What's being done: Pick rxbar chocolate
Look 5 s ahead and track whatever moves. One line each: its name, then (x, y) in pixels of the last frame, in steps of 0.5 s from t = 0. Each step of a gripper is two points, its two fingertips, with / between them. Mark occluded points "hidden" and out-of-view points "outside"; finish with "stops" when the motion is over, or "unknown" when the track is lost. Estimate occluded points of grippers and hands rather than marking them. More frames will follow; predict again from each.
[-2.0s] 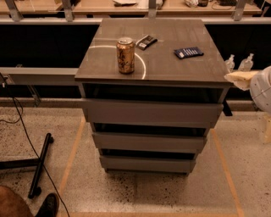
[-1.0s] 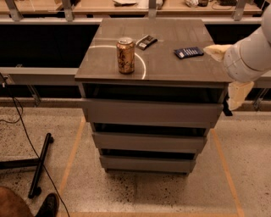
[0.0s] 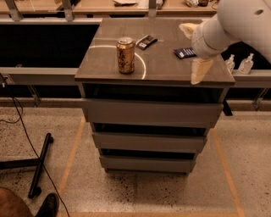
robot gripper: (180, 26)/(194, 83) (175, 22)/(185, 78) (177, 19)/(181, 74) (188, 12)/(176, 63) (190, 11)/(170, 57) (187, 12)/(162, 53) (180, 12)/(153, 49) (175, 12)/(147, 47) (170, 15)/(141, 47) (167, 21)/(138, 46) (165, 26)/(136, 47)

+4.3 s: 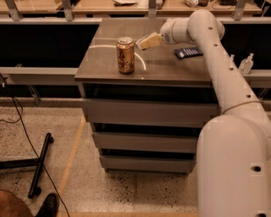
robot gripper: (168, 19)/(138, 46) (166, 24)/(136, 47) (165, 28)/(135, 48) (164, 30)/(135, 51) (163, 33)/(134, 53) (164, 31)/(134, 50) (164, 28)/(133, 44) (161, 28)/(132, 45) (158, 30)/(130, 46) (154, 31)/(130, 46) (151, 33)/(131, 47)

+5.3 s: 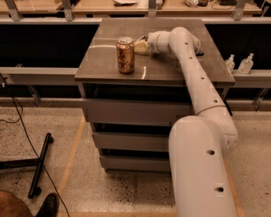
robot gripper: (149, 34)/(131, 47) (145, 35)/(132, 44) (144, 36)/(132, 44) (144, 36)/(132, 44) (144, 36)/(132, 44) (144, 36)/(132, 44) (144, 36)/(132, 44) (144, 35)/(132, 44) (145, 35)/(132, 44) (148, 34)/(131, 45) (156, 32)/(129, 47)

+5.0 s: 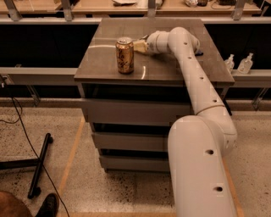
black chocolate RXBAR: (145, 42) (145, 42) (145, 42) (143, 43) (141, 43) (140, 42) (139, 40) (136, 33) (137, 28) (139, 23) (138, 19)
robot gripper: (156, 32)/(129, 47) (156, 32)/(129, 47) (154, 33)/(130, 47) (146, 35)/(131, 46) (143, 35)/(132, 44) (140, 35)/(132, 42) (135, 34)/(130, 38) (131, 23)/(128, 26) (133, 16)/(130, 19) (135, 11)/(132, 14) (135, 7)/(132, 10)

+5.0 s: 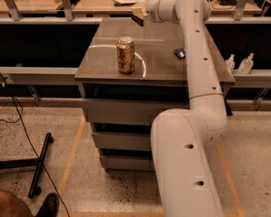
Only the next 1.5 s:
black chocolate RXBAR: (138, 19) (141, 20) (144, 22) (147, 22)
robot gripper: (135, 7)/(132, 10) (137, 8)/(134, 12) (139, 10)/(137, 13) (143, 9)/(141, 12)

